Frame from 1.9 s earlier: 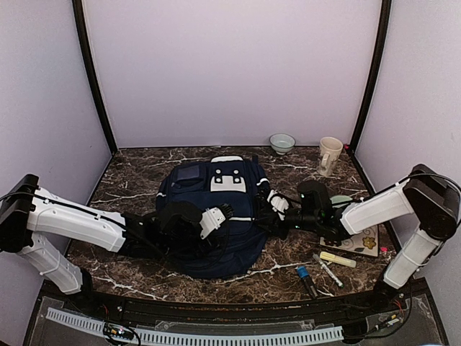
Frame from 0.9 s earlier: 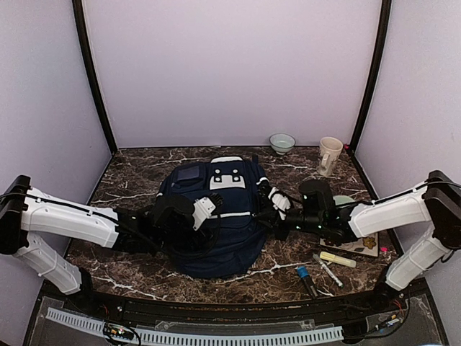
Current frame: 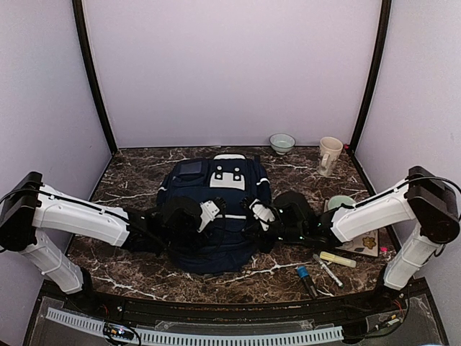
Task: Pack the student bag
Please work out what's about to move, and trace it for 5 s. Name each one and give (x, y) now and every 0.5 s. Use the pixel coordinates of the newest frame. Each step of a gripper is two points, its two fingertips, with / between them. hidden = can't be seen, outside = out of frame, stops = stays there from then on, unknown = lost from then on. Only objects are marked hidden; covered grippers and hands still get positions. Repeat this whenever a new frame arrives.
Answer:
robot's left gripper: (204, 218)/(212, 227) (205, 222)/(207, 223) (203, 220)/(204, 221) (196, 218)/(197, 220) (200, 215)/(201, 217) (195, 213)/(201, 219) (193, 209)/(204, 218) (203, 223)/(214, 231) (209, 226)/(218, 233) (214, 227)/(215, 228) (202, 225)/(204, 226)
robot's right gripper: (242, 235)/(242, 235) (236, 231)/(236, 231) (230, 229)/(230, 229) (213, 228)/(215, 227) (225, 222)/(235, 214) (252, 224)/(264, 214) (257, 225)/(270, 216) (258, 224)/(271, 216) (260, 226)/(273, 218) (263, 228)/(275, 219) (243, 244)/(253, 226)

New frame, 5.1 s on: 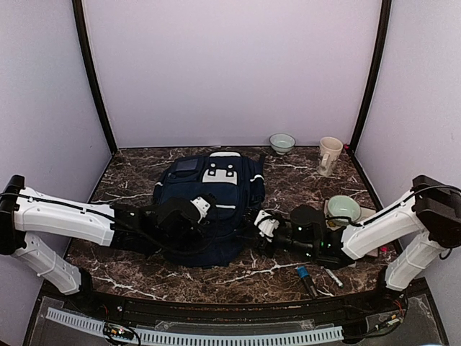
robot's left gripper: (200, 226)/(202, 227) (195, 227)/(196, 227) (194, 228)/(195, 229) (192, 225)/(193, 226) (177, 220)/(178, 221) (165, 220)/(166, 220) (171, 223)/(172, 223) (178, 224)/(179, 225) (172, 221)/(173, 221) (161, 214)/(162, 215) (163, 215)/(165, 216)
robot's right gripper: (237, 238)/(246, 219) (216, 228)/(227, 206) (211, 224)/(219, 207) (215, 219)/(215, 217) (223, 216)/(224, 215) (224, 219)/(229, 210) (205, 217)/(215, 199) (192, 218)/(197, 207) (195, 217)/(195, 216) (199, 218)/(199, 217) (203, 219)/(203, 218)

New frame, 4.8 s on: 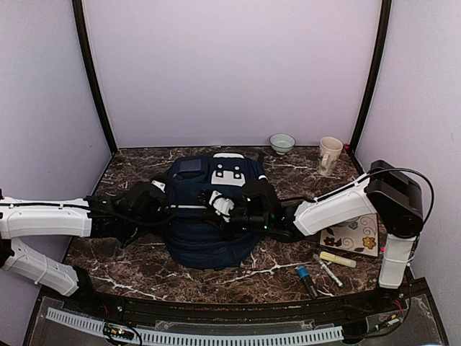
black marker with blue cap: (307, 281) (307, 281) (307, 281) (307, 281) (307, 281) (307, 281) (307, 281) (302, 269) (288, 251) (271, 238) (254, 229)
robot's left gripper: (162, 213)/(163, 213) (156, 212)/(169, 217) (153, 206)/(178, 217) (163, 206)/(185, 217) (168, 206)/(189, 216) (174, 204)/(194, 214) (174, 204)/(194, 215) (174, 206)/(194, 216) (175, 207)/(193, 217) (177, 210)/(191, 219) (180, 210)/(191, 216)
robot's right gripper: (201, 218)/(202, 217) (207, 220)/(212, 210) (242, 210)/(255, 199) (277, 228)/(293, 220) (291, 250)/(308, 246) (300, 271)/(315, 267) (305, 286)/(312, 283) (300, 270)/(306, 268) (286, 255)/(292, 252) (263, 234)/(268, 230) (242, 229)/(246, 223)

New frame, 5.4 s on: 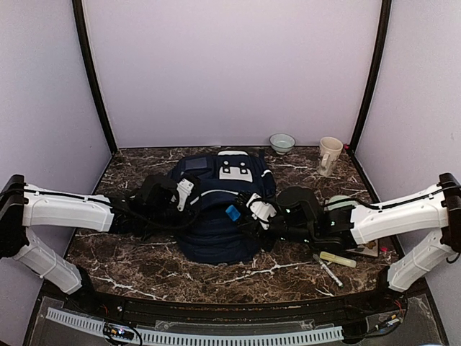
black marker with blue cap: (241, 221) (238, 221) (233, 212) hidden hidden hidden hidden hidden hidden hidden hidden
robot's left gripper: (190, 209)/(202, 217) (201, 212)/(202, 213) (201, 211)/(202, 212) (201, 210)/(201, 210) (198, 207)/(199, 208) (199, 205)/(200, 206) (201, 208)/(202, 208) (200, 206)/(202, 208) (195, 206)/(205, 214) stops
robot's right gripper: (240, 227)/(244, 221) (236, 229)/(240, 222) (236, 209)/(239, 202) (232, 206)/(234, 199) (231, 205)/(235, 194) (233, 209)/(241, 194) (244, 215)/(256, 198) (272, 224)/(289, 212) (301, 219)/(330, 218) (328, 222)/(353, 235) (326, 245)/(354, 255)

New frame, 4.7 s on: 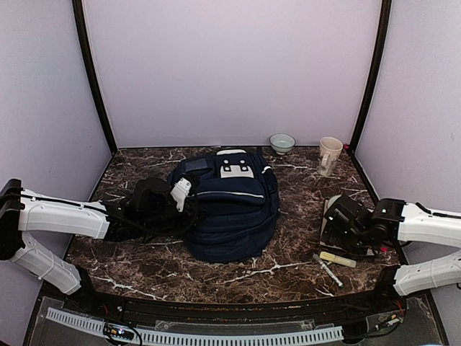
yellow highlighter: (338, 259) (338, 259) (331, 259) (295, 249) (285, 247) (285, 247) (285, 247) (284, 247) (283, 250) (278, 255) (278, 257)
robot's left gripper: (195, 205)/(206, 212) (196, 205)/(207, 213) (195, 206)/(206, 214) (196, 206)/(207, 214) (192, 203)/(204, 211) (191, 203)/(203, 211) (190, 203)/(202, 211) (187, 204)/(198, 211) (185, 204)/(197, 212) stops
robot's right gripper: (326, 233)/(352, 244) (329, 250)/(356, 261) (326, 249)/(352, 261) (285, 242)/(311, 250) (284, 245)/(310, 242) (272, 246)/(295, 239) (271, 265)/(288, 257) (269, 250)/(292, 238) (272, 254)/(290, 246) (270, 263)/(283, 257) (275, 265)/(282, 261)

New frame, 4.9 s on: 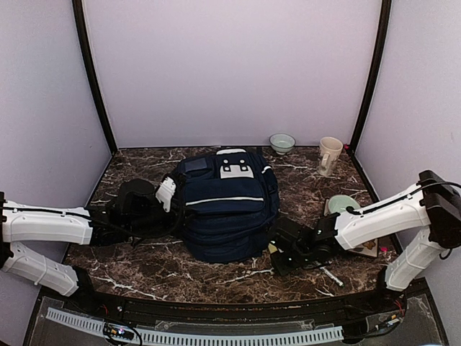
yellow highlighter: (278, 257) hidden hidden (294, 231) (294, 231) (289, 226) (279, 219) (261, 217) (250, 214) (243, 208) (237, 204)
robot's left gripper: (184, 204)/(195, 211) (178, 198)/(192, 207) (176, 194)/(196, 208) (205, 196)/(220, 217) (227, 201)/(236, 222) (227, 205)/(228, 207) (219, 194)/(220, 195) stops
robot's right gripper: (273, 266)/(282, 261) (280, 261)/(286, 259) (293, 246)/(299, 243) (297, 243)/(303, 241) (296, 243)/(302, 240) (290, 238)/(296, 235) (282, 230)/(288, 226) (269, 230)/(273, 225) (258, 221)/(262, 215) (254, 208)/(256, 201) (247, 206)/(248, 200)

